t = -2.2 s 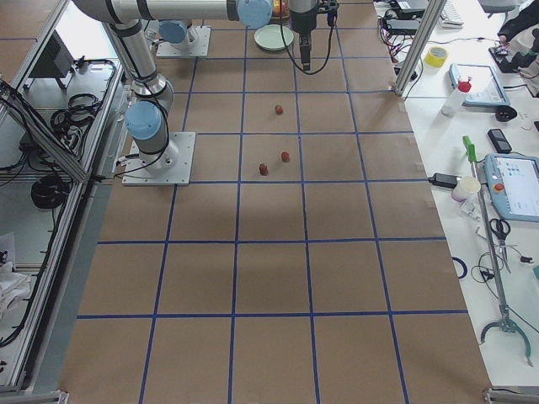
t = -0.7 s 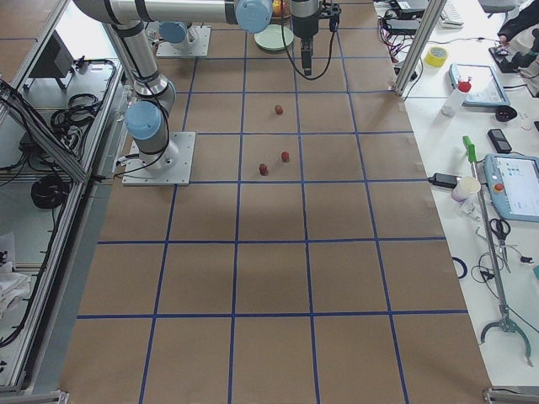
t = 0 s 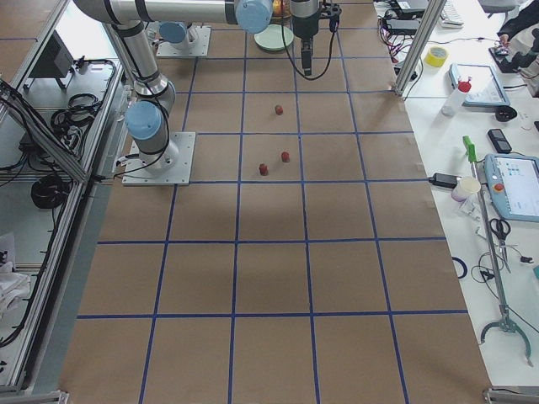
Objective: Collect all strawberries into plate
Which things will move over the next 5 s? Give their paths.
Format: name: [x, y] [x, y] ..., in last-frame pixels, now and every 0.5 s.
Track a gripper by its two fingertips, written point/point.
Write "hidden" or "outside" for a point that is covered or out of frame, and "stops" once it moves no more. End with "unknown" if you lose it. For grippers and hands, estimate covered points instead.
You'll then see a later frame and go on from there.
red strawberry: [279, 109] [279, 109] [279, 109] [279, 109] [279, 109] [279, 109] [278, 106] [275, 94] [272, 81] [269, 72] hidden
robot's right gripper: [310, 56]/[309, 74] [306, 56]/[306, 74] [291, 55]/[292, 71] [292, 74]/[294, 89] [281, 97]/[282, 110] [279, 104]/[278, 115] [279, 108]/[278, 113] [281, 97]/[280, 101] [274, 74]/[273, 78] [270, 70]/[269, 75] [273, 68]/[272, 80]

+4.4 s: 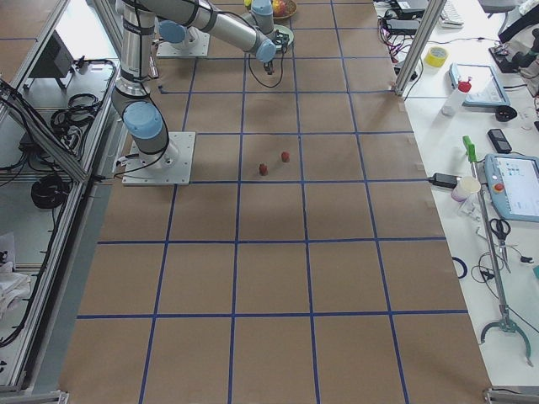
red strawberry: [285, 157] [285, 157] [285, 157] [285, 157] [285, 157] [285, 157] [286, 157] [287, 157] [286, 135] [283, 99] [279, 68]
robot's right gripper: [270, 70]/[269, 75] [271, 66]/[270, 78] [283, 85]/[283, 99] [288, 119]/[289, 135] [286, 136]/[287, 153] [284, 142]/[285, 159] [284, 147]/[286, 162] [285, 155]/[286, 162] [296, 126]/[297, 131] [287, 80]/[288, 85] [279, 65]/[279, 69]

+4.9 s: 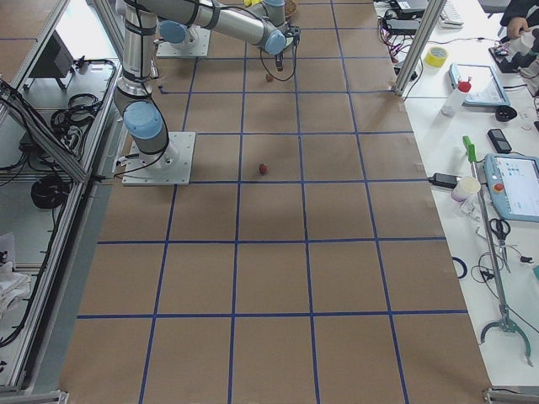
red strawberry: [264, 169] [264, 169] [264, 169] [264, 169] [264, 169] [264, 169] [264, 169] [264, 169] [264, 169] [264, 169] [268, 146]
robot's right gripper: [280, 66]/[279, 70] [277, 65]/[276, 69] [276, 69]/[276, 75] [284, 63]/[283, 75] [296, 98]/[296, 112] [286, 137]/[281, 152] [278, 152]/[269, 166] [273, 162]/[263, 176] [268, 164]/[259, 177] [267, 167]/[262, 173] [271, 161]/[268, 167]

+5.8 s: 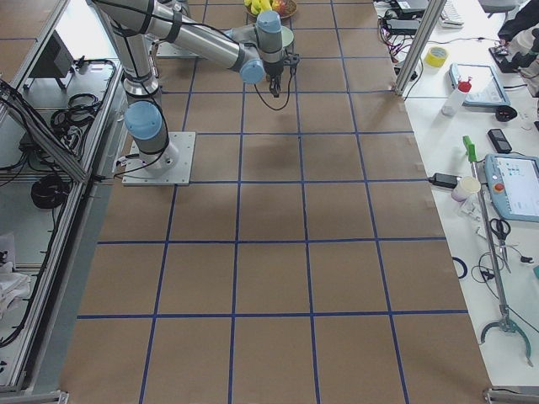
red strawberry: [276, 93] [277, 87] [277, 80] [277, 78] [276, 81] stops
robot's left gripper: outside outside outside outside outside outside outside outside/[280, 3] [283, 13]/[288, 22] [281, 32]/[289, 41] [278, 51]/[286, 60]
robot's right gripper: [278, 94]/[276, 100] [276, 76]/[275, 81] [277, 73]/[277, 78] [278, 75]/[278, 80] [277, 74]/[277, 84] [279, 68]/[279, 83] [289, 74]/[289, 90] [299, 44]/[300, 60] [295, 21]/[300, 36] [293, 34]/[298, 49] [293, 37]/[299, 52]

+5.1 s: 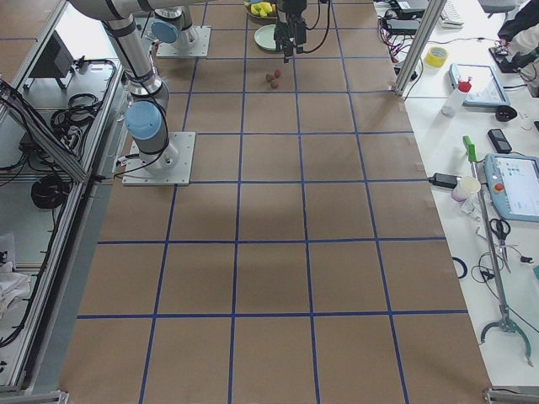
red strawberry: [277, 73] [277, 73] [277, 73] [277, 73] [279, 71] [283, 63] [288, 43] [282, 31] [278, 30] stops
robot's left gripper: [277, 52]/[286, 62] [277, 60]/[285, 70] [277, 66]/[285, 75] [278, 71]/[282, 76] [279, 72]/[282, 75] [286, 64]/[287, 66] [290, 40]/[291, 43] [283, 30]/[284, 32] [279, 31]/[280, 34] [278, 30]/[280, 35] [283, 24]/[287, 34]
robot's right gripper: [293, 38]/[299, 53] [294, 39]/[300, 54] [294, 41]/[298, 55] [298, 31]/[299, 47] [302, 24]/[303, 41] [299, 25]/[303, 41] [296, 33]/[301, 49] [296, 46]/[302, 62] [298, 50]/[303, 67] stops

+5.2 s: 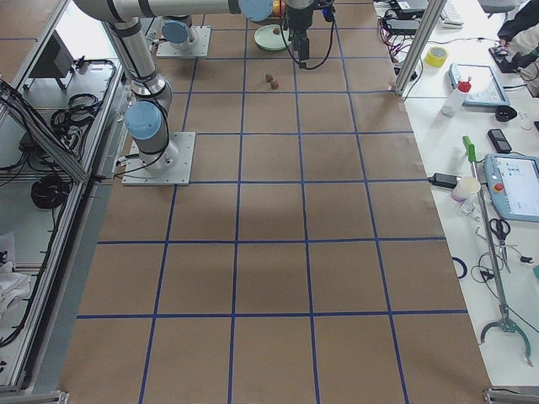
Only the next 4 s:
red strawberry: [269, 77] [269, 77] [269, 77] [269, 77] [271, 74] [275, 66] [276, 56] [276, 46] [276, 37]
robot's left gripper: [284, 31]/[289, 40] [279, 48]/[284, 57] [272, 63]/[276, 72] [267, 70]/[271, 78] [266, 74]/[269, 79] [275, 66]/[276, 69] [284, 37]/[285, 41] [276, 30]/[277, 34] [274, 29]/[276, 35]

